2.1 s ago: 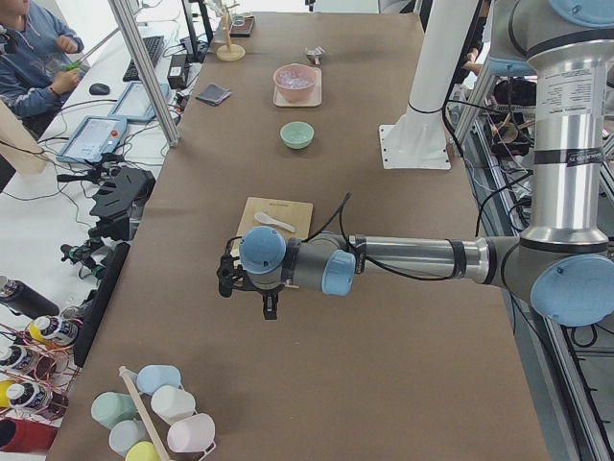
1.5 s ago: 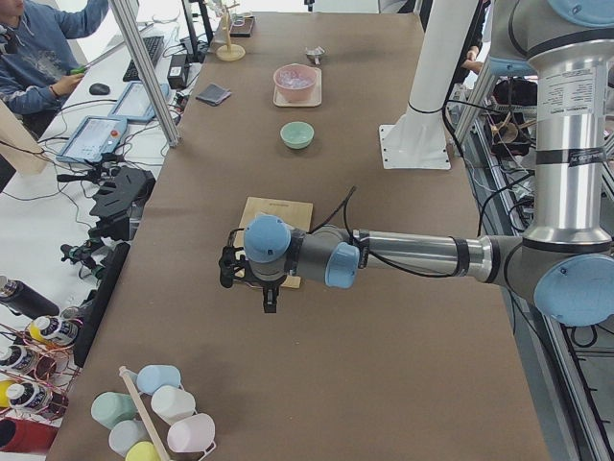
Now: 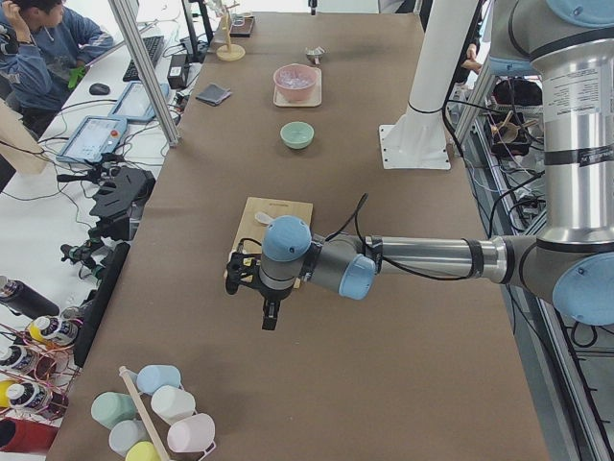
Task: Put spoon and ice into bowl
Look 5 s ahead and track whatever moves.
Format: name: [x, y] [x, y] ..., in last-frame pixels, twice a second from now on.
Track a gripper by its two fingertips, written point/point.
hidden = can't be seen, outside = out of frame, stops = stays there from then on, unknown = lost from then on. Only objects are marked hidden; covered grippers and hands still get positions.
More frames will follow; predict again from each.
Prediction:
white spoon: [274, 222] [274, 222] [274, 222] [274, 222] [274, 222] [274, 222] [274, 222] [275, 214] [277, 190] [279, 165] [284, 144]
left gripper: [269, 329]/[269, 327] [265, 328]/[266, 325] [261, 310]/[262, 307] [256, 280]/[258, 277] [252, 251]/[253, 248] [256, 231]/[258, 227] [265, 225]/[267, 221] [269, 220]/[271, 215] [273, 194]/[274, 190] [276, 169]/[278, 165] [282, 148]/[283, 144]
right gripper: [313, 14]/[313, 12] [313, 14]/[313, 12] [308, 17]/[308, 15] [301, 23]/[301, 21] [293, 28]/[293, 26] [290, 40]/[290, 38] [290, 52]/[290, 50] [290, 57]/[290, 55] [289, 61]/[289, 59] [289, 64]/[289, 63] [288, 68]/[288, 66]

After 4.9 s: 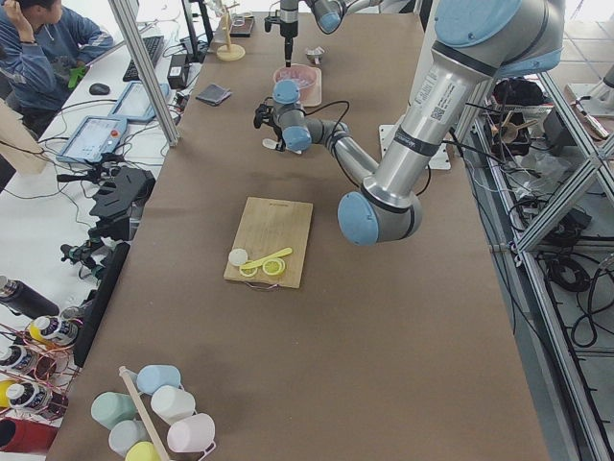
white spoon: [281, 147] [291, 135] [297, 132] [302, 135] stops
left gripper: [279, 151]/[280, 147] [290, 139]/[290, 135] [289, 135]/[290, 131] [282, 135]/[283, 131] [276, 136]/[277, 133] [272, 139]/[273, 135] [267, 148]/[268, 144] [260, 194]/[261, 190] [252, 239]/[253, 235] [250, 252]/[251, 248] [248, 262]/[249, 258]
right gripper: [288, 67]/[288, 65] [289, 70]/[289, 68] [289, 73]/[289, 71] [290, 77]/[290, 75] [292, 79]/[292, 77] [294, 81]/[294, 79] [295, 83]/[295, 81] [292, 93]/[292, 91] [288, 102]/[288, 100] [287, 107]/[287, 105] [287, 112]/[287, 110]

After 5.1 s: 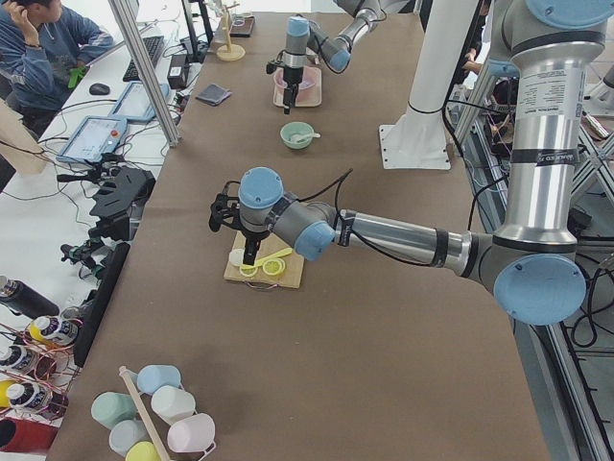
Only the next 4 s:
clear ice cube: [287, 112] [293, 136] stops
left gripper: [248, 265]/[248, 261] [246, 276]/[247, 272] [252, 286]/[253, 283] [260, 295]/[260, 292] [267, 307]/[267, 304] [274, 319]/[274, 317] [279, 328]/[279, 325] [280, 331]/[280, 328] [281, 334]/[281, 331]
right gripper: [287, 113]/[287, 111] [277, 62]/[277, 61] [285, 39]/[285, 38] [296, 20]/[296, 18] [299, 13]/[299, 11] stops

